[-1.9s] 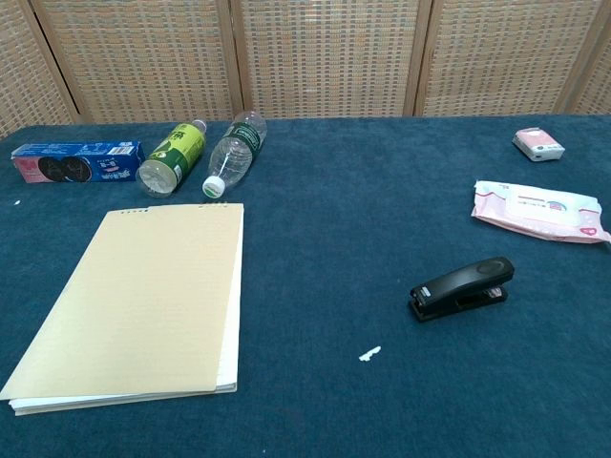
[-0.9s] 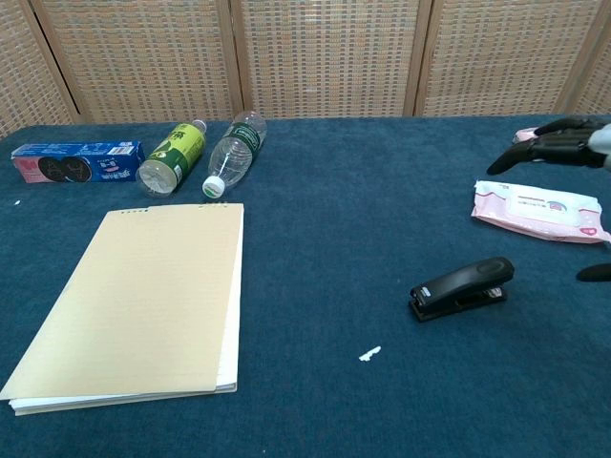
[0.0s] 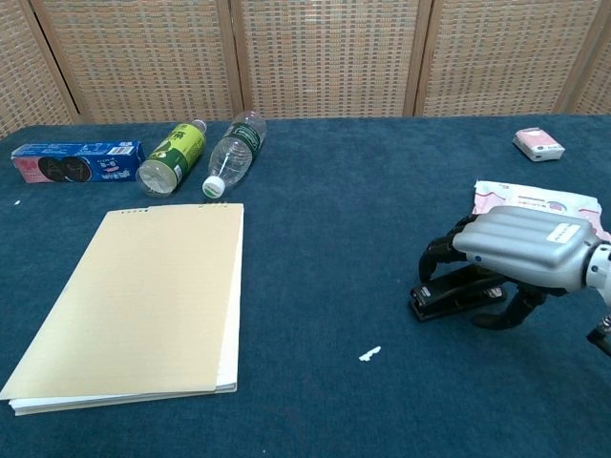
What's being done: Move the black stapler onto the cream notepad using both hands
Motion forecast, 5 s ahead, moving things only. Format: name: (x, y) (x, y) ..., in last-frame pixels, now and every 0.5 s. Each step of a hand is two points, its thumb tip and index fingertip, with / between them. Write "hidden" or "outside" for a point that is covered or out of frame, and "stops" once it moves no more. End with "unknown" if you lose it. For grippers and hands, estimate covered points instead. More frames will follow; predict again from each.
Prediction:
black stapler: (462, 289) (471, 294) (417, 264) (327, 274) (284, 306) (287, 312) stops
left robot hand: outside outside outside outside outside outside outside outside outside (74, 283)/(172, 152) (173, 307)/(269, 257)
right robot hand: (474, 320)/(425, 281) (469, 316)/(440, 290) (417, 285)/(385, 269) (335, 288)/(301, 283) (294, 318)/(260, 317) (314, 322)/(245, 321) (342, 300)/(230, 296) (444, 234)/(331, 188) (585, 171)/(553, 92) outside outside

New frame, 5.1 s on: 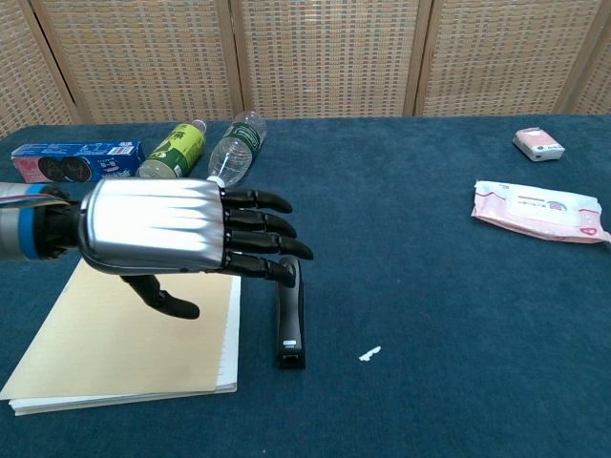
black stapler: (290, 312) (290, 312) (290, 312) (290, 312) (284, 304) (245, 264) (145, 239) (96, 245) (93, 273) (105, 286) (108, 288)
left robot hand: (198, 313)/(293, 283) (248, 320)/(317, 312) (263, 333)/(323, 328) (273, 343)/(323, 339) (276, 339)/(316, 333) (244, 305)/(276, 296) (145, 279)/(178, 270) (92, 282)/(126, 276) (86, 309)/(121, 302) (94, 308)/(177, 293) (79, 231)/(172, 146)

